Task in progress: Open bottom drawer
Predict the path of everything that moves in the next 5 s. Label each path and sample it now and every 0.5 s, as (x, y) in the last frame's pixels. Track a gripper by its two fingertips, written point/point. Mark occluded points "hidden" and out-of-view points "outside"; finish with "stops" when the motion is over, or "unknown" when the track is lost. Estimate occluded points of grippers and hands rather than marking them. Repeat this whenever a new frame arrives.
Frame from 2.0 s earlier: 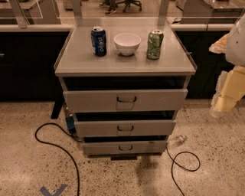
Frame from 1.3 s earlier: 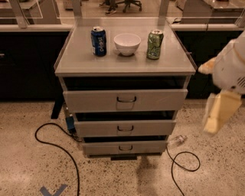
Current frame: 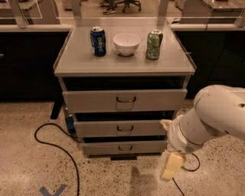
robot gripper with yellow fingers: (161, 121)/(165, 179) (151, 126)/(154, 176) (146, 135)/(149, 179) (143, 146)/(147, 186) (148, 154)/(150, 191) (149, 156)/(151, 194) (155, 156)/(159, 194) (157, 157)/(162, 194) (158, 156)/(162, 194) (158, 155)/(162, 193) (153, 149)/(160, 186)

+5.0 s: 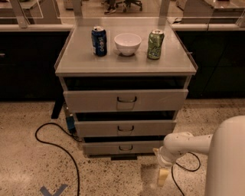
robot gripper with yellow fingers: (153, 149)/(160, 186) (150, 147)/(158, 182) (140, 140)/(150, 171) (131, 132)/(143, 163) (135, 128)/(148, 157) (141, 124)/(154, 153) (141, 124)/(154, 154) (149, 136)/(162, 170) (153, 141)/(165, 175) (154, 141)/(165, 175) (156, 141)/(165, 174)

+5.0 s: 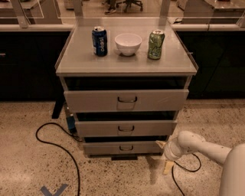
robot gripper with yellow fingers: (156, 141)/(165, 174) (154, 145)/(161, 176) (151, 149)/(157, 177) (149, 147)/(156, 177) (149, 145)/(154, 178) (146, 146)/(149, 178) (143, 139)/(144, 169) (143, 138)/(141, 166) (142, 137)/(139, 163) (141, 137)/(138, 162) (139, 139)/(138, 155)

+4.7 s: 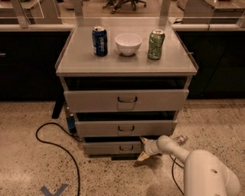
grey bottom drawer with black handle: (125, 146) (125, 147) (125, 148) (126, 149) (125, 150) (125, 153) (126, 155) (126, 157) (126, 158) (125, 159) (125, 161)
robot gripper with yellow fingers: (140, 137)/(138, 160) (139, 140)/(138, 153) (138, 143)/(137, 151) (138, 144)/(137, 152) (138, 147)/(137, 154) (139, 150)/(138, 157) (139, 154)/(138, 161) (140, 156)/(138, 163) (140, 157)/(138, 164) (140, 160)/(138, 167) (140, 162)/(139, 170)

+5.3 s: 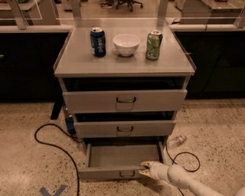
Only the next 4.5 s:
grey bottom drawer with black handle: (125, 162) (125, 163) (125, 164) (126, 165) (126, 166) stops
robot gripper with yellow fingers: (140, 164)/(139, 171) (141, 166)/(139, 174) (141, 168)/(140, 176) (142, 171)/(140, 178) (143, 173)/(141, 180) (145, 175)/(143, 182) (146, 176)/(144, 184) (146, 176)/(144, 183) (151, 170)/(144, 189) (156, 164)/(143, 194)

